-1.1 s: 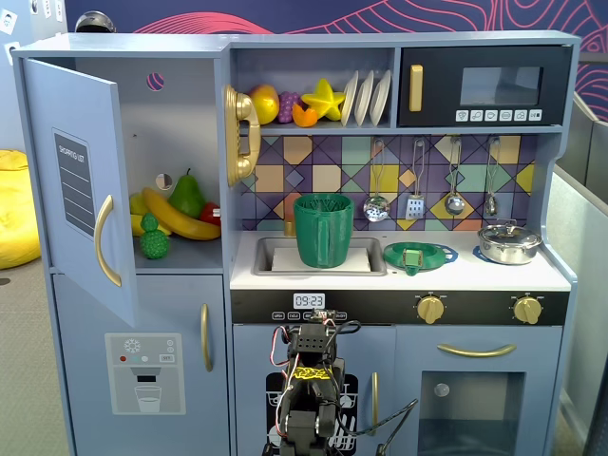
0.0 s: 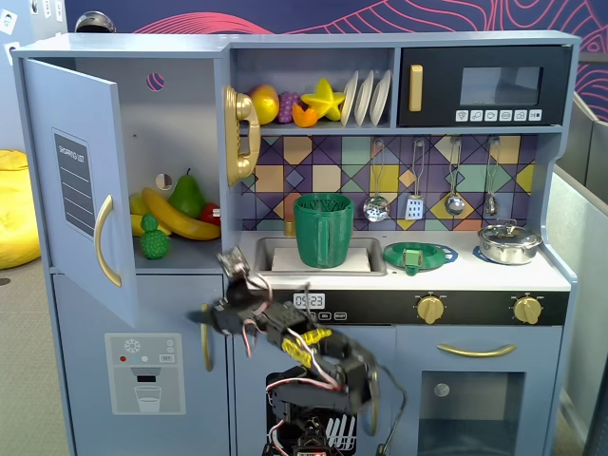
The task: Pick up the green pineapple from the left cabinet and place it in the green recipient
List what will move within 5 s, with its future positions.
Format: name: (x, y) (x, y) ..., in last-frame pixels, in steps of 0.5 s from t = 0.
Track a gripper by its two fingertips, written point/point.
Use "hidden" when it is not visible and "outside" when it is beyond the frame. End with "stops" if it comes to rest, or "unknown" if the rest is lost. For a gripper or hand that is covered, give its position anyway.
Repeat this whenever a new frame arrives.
green toy pineapple: (153, 238) (153, 238) (153, 238) (153, 238) (154, 237) (164, 229) (184, 214) (245, 188) hidden hidden hidden
gripper: (205, 293)/(218, 286) (182, 236)/(204, 228) (168, 228)/(193, 220) (170, 230)/(194, 222) (162, 226)/(184, 219) (155, 226)/(163, 221) (181, 202)/(190, 196) (288, 167)/(298, 165) (313, 164)/(322, 163) (321, 173)/(341, 171) (317, 186)/(338, 184)

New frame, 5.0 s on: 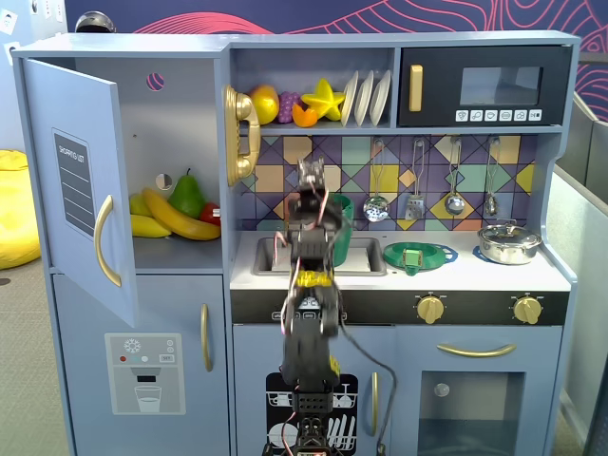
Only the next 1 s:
gripper: (317, 186)/(338, 184) (318, 338)/(329, 338) (315, 393)/(326, 395)

